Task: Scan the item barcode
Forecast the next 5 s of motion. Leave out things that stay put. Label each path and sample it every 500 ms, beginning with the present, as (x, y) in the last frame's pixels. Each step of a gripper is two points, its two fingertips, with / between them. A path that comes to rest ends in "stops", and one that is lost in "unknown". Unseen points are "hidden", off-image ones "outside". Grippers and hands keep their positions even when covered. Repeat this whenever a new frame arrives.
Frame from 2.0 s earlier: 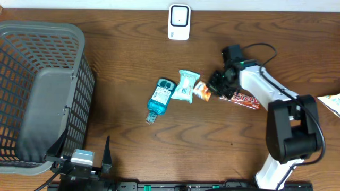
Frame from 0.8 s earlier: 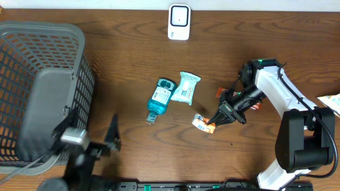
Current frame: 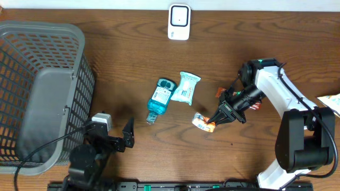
small orange packet: (203, 123) (206, 120) (208, 117) (210, 114) (205, 102) (200, 90) (195, 78) hidden hidden (194, 66) (190, 64)
robot's left gripper: (105, 112)/(132, 117) (110, 121)/(134, 123) (110, 126)/(135, 128) (110, 137)/(134, 138) (103, 117)/(129, 119) (109, 116)/(134, 119) stops
robot's right gripper: (210, 123)/(210, 123) (209, 124)/(209, 124) (212, 125)/(212, 125) (217, 111)/(217, 111) (212, 113)/(212, 113) (210, 109)/(210, 109) (200, 72)/(201, 72) (194, 44)/(195, 43) (185, 56)/(197, 52) (195, 64)/(203, 63) (196, 63)/(196, 63)

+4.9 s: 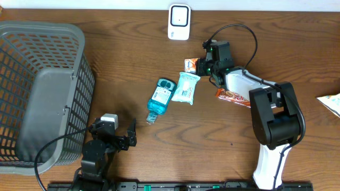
small orange packet: (193, 66) (180, 59) (185, 22) (184, 12) (180, 8) (189, 10) hidden (315, 78) (319, 87) stops
robot's right gripper: (198, 63)/(198, 63) (185, 54)/(185, 54) (192, 18)/(192, 18) (190, 11)/(190, 11) (186, 7)/(186, 7) (198, 7)/(198, 7) (286, 27)/(286, 27) (330, 76)/(330, 76) (322, 51)/outside (246, 36)/(267, 46) (187, 84)/(209, 81)

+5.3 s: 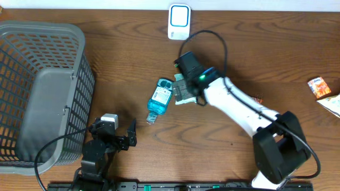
mint green wipes pack: (185, 89) (186, 87) (189, 86) (194, 83) (192, 84) (194, 84) (195, 83) (192, 84) (185, 97) (179, 105) (179, 112)
robot's right gripper: (178, 90)/(201, 83) (176, 98)/(197, 88) (189, 103)/(198, 98) (217, 99)/(218, 99) (191, 84)/(208, 79) (185, 86)/(198, 79) (188, 87)/(196, 80) (194, 89)/(194, 89) (184, 94)/(184, 94) (176, 102)/(176, 102) (181, 116)/(181, 116)

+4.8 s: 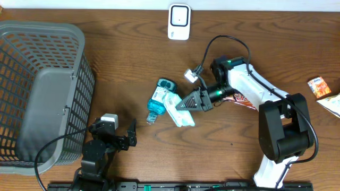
mint green wipes pack: (178, 110) (179, 116) (179, 121) (183, 115) (188, 87) (191, 47) (197, 15) (199, 12) hidden hidden (312, 86)
robot's right gripper: (177, 108)/(177, 108) (181, 118)/(181, 118) (179, 121)/(179, 121) (184, 120)/(184, 120) (183, 86)/(183, 86) (191, 51)/(191, 51) (191, 13)/(191, 13) (192, 19)/(192, 19) (231, 29)/(231, 29) (291, 61)/(291, 61) (302, 77)/(321, 84)

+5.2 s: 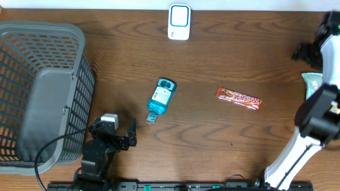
blue mouthwash bottle: (160, 99) (160, 99) (160, 99) (160, 99) (165, 103) (174, 104) (186, 103) stops
robot's right gripper: (301, 58)/(326, 70) (272, 26)/(305, 37) (175, 59)/(201, 55) (148, 90)/(173, 87) (155, 100)/(174, 98) (164, 103)/(177, 101) (179, 102)/(196, 96) (179, 98)/(202, 95) (189, 104)/(215, 98) (186, 114)/(208, 114) (175, 106)/(193, 109)

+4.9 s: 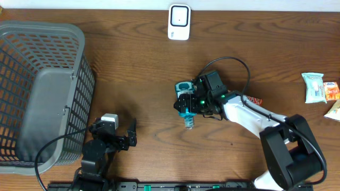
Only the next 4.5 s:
blue mouthwash bottle: (186, 103) (184, 103) (190, 104) (203, 105) (212, 105) (212, 105) (208, 106) (201, 106) (198, 105) (194, 106)
robot's right gripper: (175, 107)/(194, 109) (180, 109)/(191, 111) (183, 110)/(186, 111) (206, 109)/(210, 109) (207, 111)/(218, 112) (208, 110)/(217, 110) (201, 115)/(212, 114) (198, 115)/(202, 114) (192, 112)/(199, 110) (190, 114)/(197, 113)

